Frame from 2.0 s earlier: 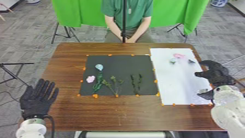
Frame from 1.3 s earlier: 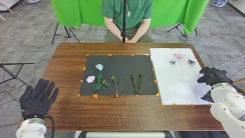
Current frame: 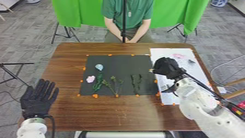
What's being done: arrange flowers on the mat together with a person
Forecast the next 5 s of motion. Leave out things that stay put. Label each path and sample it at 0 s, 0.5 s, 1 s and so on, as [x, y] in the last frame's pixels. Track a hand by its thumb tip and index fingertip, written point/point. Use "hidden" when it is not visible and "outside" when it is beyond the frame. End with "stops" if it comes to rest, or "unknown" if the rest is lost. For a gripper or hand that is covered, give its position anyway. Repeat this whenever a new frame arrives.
small cream flower: [152, 71] [116, 68] [108, 72] [108, 77] stops
light blue flower: hidden [173, 61] [173, 61] [173, 61] [173, 61] hidden hidden [173, 61] [168, 60] [140, 65] [118, 77]
left robot hand: [58, 89]/[54, 82] [60, 87]/[56, 81] [61, 86]/[57, 80] [62, 85]/[58, 79] [62, 86]/[58, 80] [60, 88]/[56, 82] [58, 89]/[53, 83] [58, 90]/[53, 84] [58, 91]/[53, 85] stops
right robot hand: [152, 72]/[154, 68] [117, 69]/[117, 65] [110, 74]/[109, 69] [109, 79]/[108, 75] [111, 79]/[107, 71] [138, 71]/[135, 63] [174, 63]/[175, 58] [190, 71]/[193, 65] [196, 77]/[199, 72] [192, 79]/[194, 73] [187, 77]/[190, 71]
human hand on the left: [127, 39]/[127, 42] [127, 39]/[127, 42] [127, 39]/[127, 42] [127, 39]/[127, 42] [127, 39]/[127, 42] [122, 34]/[122, 38] [108, 31]/[106, 35] [136, 48]/[138, 47] [168, 62]/[173, 57] [139, 65]/[143, 63] [117, 74]/[122, 75]
human hand on the right: [125, 40]/[123, 43] [125, 40]/[123, 43] [125, 40]/[123, 43] [125, 40]/[123, 43] [125, 40]/[123, 43] [132, 33]/[131, 36] [139, 27]/[139, 30] [137, 29]/[137, 31] [137, 30]/[136, 32] [136, 30]/[136, 32] [135, 31]/[135, 33]

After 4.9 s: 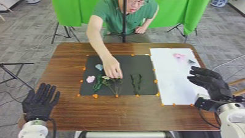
left robot hand: [59, 92]/[54, 86] [60, 91]/[55, 85] [61, 90]/[56, 84] [62, 89]/[58, 84] [63, 89]/[59, 83] [64, 89]/[60, 83] [65, 89]/[61, 83] [66, 89]/[62, 83] [66, 89]/[63, 83] stops
right robot hand: [187, 78]/[190, 72] [187, 73]/[190, 68] [188, 69]/[190, 64] [188, 64]/[191, 60] [187, 66]/[187, 62] [178, 68]/[177, 64] [160, 70]/[158, 66] [141, 73]/[139, 69] [130, 75]/[128, 70] [132, 75]/[130, 71] [134, 76]/[132, 71]
human hand on the left: [116, 76]/[122, 77] [120, 64]/[123, 66] [123, 52]/[125, 54] [126, 39]/[127, 42] stops
human hand on the right: [136, 30]/[136, 33] [133, 34]/[132, 36] [130, 37]/[129, 40] [127, 41]/[125, 44] stops

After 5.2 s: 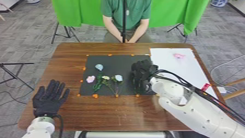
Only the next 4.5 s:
large pink flower: [179, 56] [179, 56] hidden [179, 56] [168, 63] [157, 71] [146, 78] stops
left robot hand: [68, 89]/[63, 83] [68, 89]/[63, 83] [64, 82]/[60, 77] [62, 81]/[58, 75] stops
right robot hand: [134, 76]/[132, 71] [137, 73]/[135, 63] [161, 50]/[162, 43] [180, 69]/[181, 64] [181, 71]/[182, 66] [183, 72]/[183, 68] [184, 74]/[185, 70] [182, 76]/[183, 72] [179, 76]/[180, 72] [175, 76]/[176, 72]
human hand on the left: [126, 39]/[127, 42] [126, 39]/[127, 42] [127, 36]/[127, 40] [140, 30]/[141, 35] [141, 45]/[143, 50] [141, 61]/[145, 65] [142, 76]/[147, 80] [149, 54]/[152, 58] [153, 19]/[155, 22] [141, 17]/[145, 21]

